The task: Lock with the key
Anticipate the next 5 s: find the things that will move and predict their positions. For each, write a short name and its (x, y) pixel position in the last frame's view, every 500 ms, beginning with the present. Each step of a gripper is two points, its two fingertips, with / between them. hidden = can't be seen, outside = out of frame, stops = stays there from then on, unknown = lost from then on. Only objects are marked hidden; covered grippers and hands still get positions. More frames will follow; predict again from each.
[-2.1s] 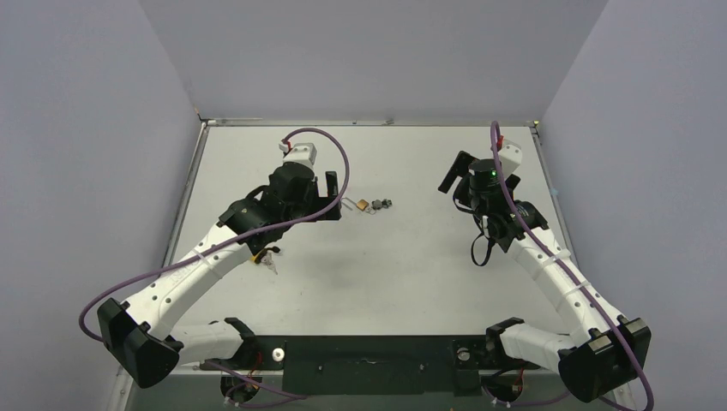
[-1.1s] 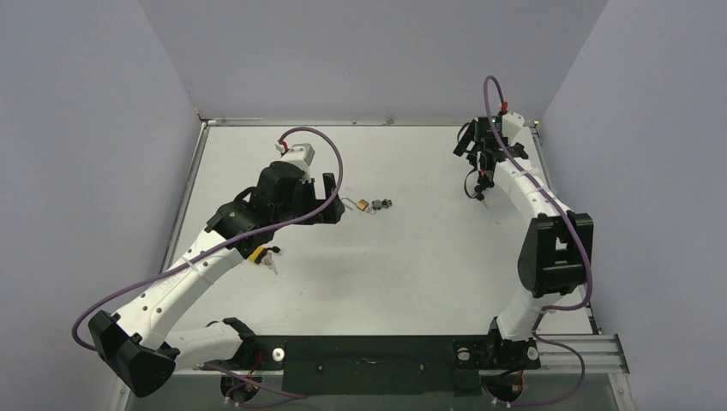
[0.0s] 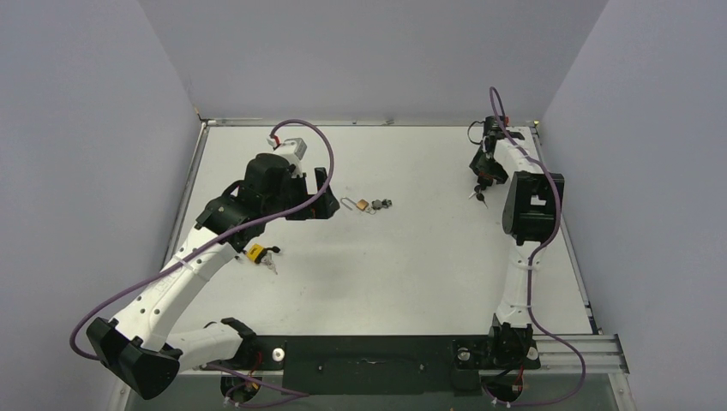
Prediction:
orange padlock: (483, 173) (473, 171) (441, 175) (406, 199) (386, 238) (380, 241) (377, 243) (370, 220) (366, 175) stops
bunch of black-headed keys: (479, 193) (470, 191) (446, 196) (422, 223) (408, 265) (405, 271) (401, 267) (395, 238) (392, 196) (390, 200) hidden
left gripper: (321, 169)/(340, 205) (323, 167)/(343, 204) (329, 162)/(353, 202) (340, 167)/(363, 204) (362, 211)/(367, 233) (370, 231)/(369, 248) (373, 239)/(366, 248) (367, 212)/(362, 221) (359, 168)/(353, 181) stops
right gripper: (471, 168)/(498, 183) (465, 169)/(478, 182) (433, 175)/(442, 189) (401, 201)/(408, 213) (385, 240)/(393, 252) (378, 242)/(386, 256) (376, 242)/(386, 255) (382, 205)/(386, 228) (393, 150)/(373, 185) (378, 154)/(368, 191) (376, 164)/(371, 195)

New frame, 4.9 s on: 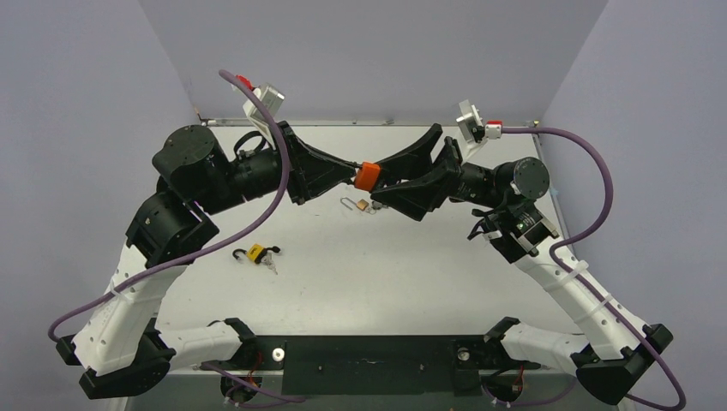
orange padlock: (365, 176) (362, 179) (362, 180) (363, 181) (365, 189) (367, 197) (367, 199) (366, 197) (366, 193) stops
left gripper: (358, 166)/(353, 177) (356, 168)/(351, 178) (357, 169)/(352, 178) (353, 169)/(351, 179) (342, 177)/(347, 189) (344, 184)/(349, 198) (346, 188)/(348, 199) (350, 186)/(351, 196) (352, 182)/(353, 191) (365, 181)/(361, 189) (367, 178)/(367, 186)
right gripper: (376, 163)/(371, 195) (374, 168)/(369, 195) (374, 169)/(369, 195) (377, 171)/(368, 194) (381, 181)/(371, 203) (385, 188)/(376, 210) stops

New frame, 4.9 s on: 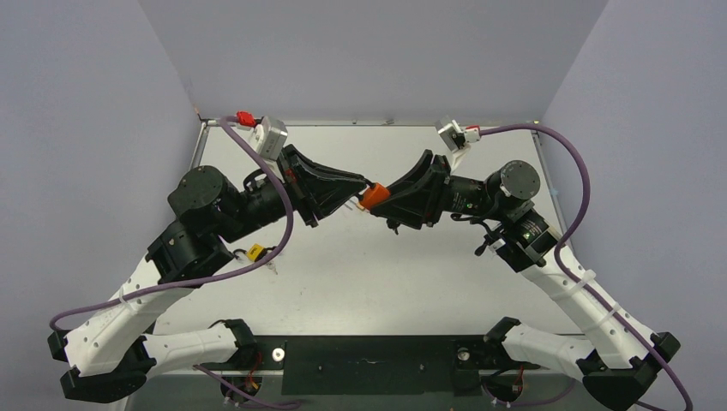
orange padlock: (371, 194) (374, 191) (376, 176) (377, 174) (376, 180) (378, 202) (378, 205) (378, 210) (377, 211) (379, 206) (432, 196)
bunch of black-headed keys: (393, 220) (397, 215) (403, 201) (405, 191) (402, 183) (398, 198) (402, 212) (406, 212) (408, 218) (433, 183) (483, 180)
left gripper: (367, 178)/(367, 186) (369, 177)/(367, 184) (369, 164)/(365, 172) (371, 167)/(368, 175) (371, 186)/(375, 193) (366, 204)/(371, 214) (364, 209)/(368, 218) (363, 214)/(368, 223) (362, 214)/(366, 223) (364, 210)/(369, 218) (422, 196)/(427, 204)
right gripper: (385, 188)/(370, 211) (389, 184)/(374, 207) (390, 167)/(375, 191) (384, 161)/(375, 182) (372, 158)/(371, 171) (398, 156)/(393, 177) (403, 183)/(409, 206) (395, 200)/(396, 217) (397, 205)/(397, 214) (429, 173)/(428, 179) (480, 171)/(480, 178)

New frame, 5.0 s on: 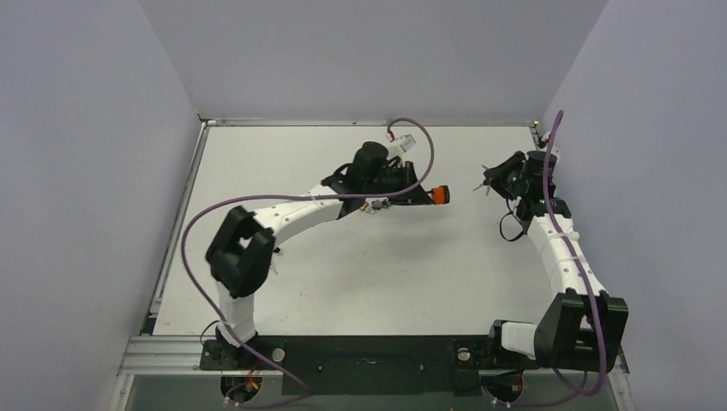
orange padlock: (437, 195) (472, 189) (469, 198) (468, 198) hidden hidden hidden hidden hidden (468, 198) hidden
bunch of black-headed keys: (487, 181) (498, 195) (497, 204) (493, 209) (493, 210) hidden (493, 210) (493, 210) (493, 210) (493, 210) hidden
key with figurine keychain: (379, 205) hidden hidden hidden (379, 205) (379, 205) (379, 205) (379, 205) (379, 208) (376, 216) (384, 225)
left gripper: (428, 194)/(433, 203) (466, 188)/(469, 196) (463, 196)/(465, 204) (468, 191)/(463, 199) (417, 151)/(429, 180) (322, 149)/(349, 183) (268, 166)/(302, 198) (268, 170)/(302, 203) (273, 171)/(305, 205) (295, 173)/(326, 210) (306, 159)/(339, 194)
right gripper: (485, 171)/(485, 178) (497, 188)/(499, 195) (492, 195)/(497, 203) (486, 180)/(502, 195) (434, 178)/(460, 192) (369, 190)/(397, 193) (354, 205)/(376, 200) (359, 211)/(373, 204) (361, 209)/(370, 206) (365, 203)/(374, 210) (372, 204)/(377, 211)

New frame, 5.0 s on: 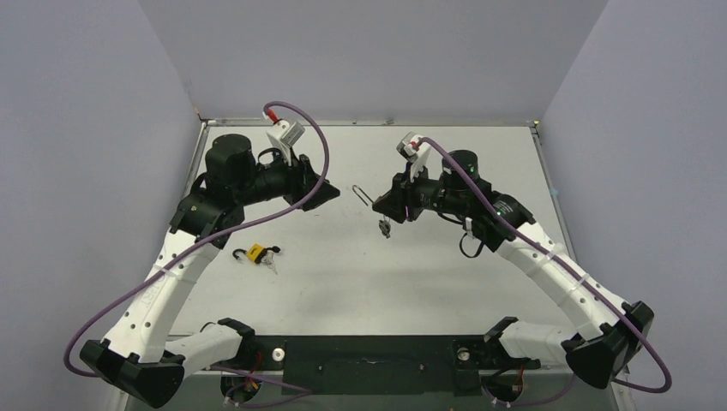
brass long-shackle padlock: (368, 200) (368, 204) (366, 210) (366, 210) (367, 203) (368, 194) (361, 164) (349, 145) stops
key with figurine keychain: (385, 226) (392, 230) (391, 237) (392, 237) (391, 228) (388, 214) (382, 188) (377, 171) (373, 175) stops
left gripper: (307, 158)/(340, 193) (336, 185)/(343, 205) (348, 195)/(350, 213) (355, 201)/(356, 217) (356, 195)/(357, 207) (358, 184)/(358, 193) (346, 155)/(349, 163) (330, 137)/(333, 145) stops
right gripper: (373, 204)/(377, 211) (377, 209)/(378, 218) (376, 212)/(375, 222) (376, 212)/(375, 223) (385, 201)/(376, 218) (399, 185)/(378, 212) (402, 157)/(382, 188) (379, 127)/(377, 157) (364, 135)/(365, 160) (359, 136)/(360, 158) (358, 138)/(357, 158)

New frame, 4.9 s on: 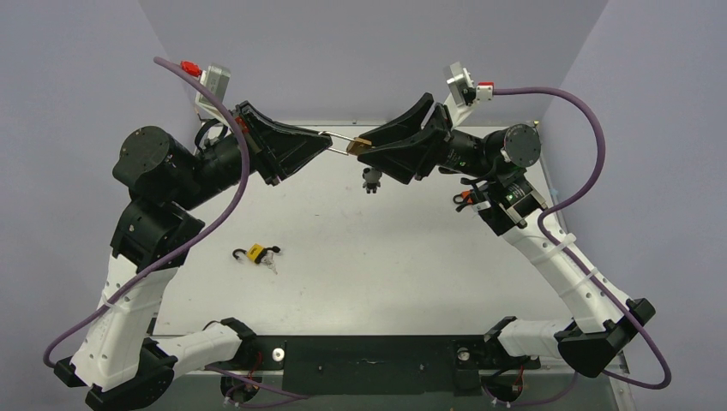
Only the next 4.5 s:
brass long-shackle padlock: (348, 144) (348, 145) (350, 155) (353, 180) (350, 197) (350, 204) (351, 207) stops
key with figurine keychain: (371, 175) (375, 177) (379, 186) (387, 209) (383, 222) (380, 226) (382, 228) stops
left gripper: (329, 136)/(332, 144) (329, 136)/(331, 144) (326, 147)/(331, 157) (323, 178)/(328, 194) (324, 189)/(330, 206) (327, 190)/(331, 206) (327, 192)/(331, 206) (328, 195)/(332, 211) (331, 198)/(334, 213) (334, 201)/(336, 212)
right gripper: (358, 137)/(358, 158) (360, 141)/(355, 157) (366, 154)/(358, 166) (374, 178)/(364, 191) (372, 193)/(361, 207) (370, 199)/(360, 213) (372, 201)/(362, 215) (376, 201)/(366, 216) stops

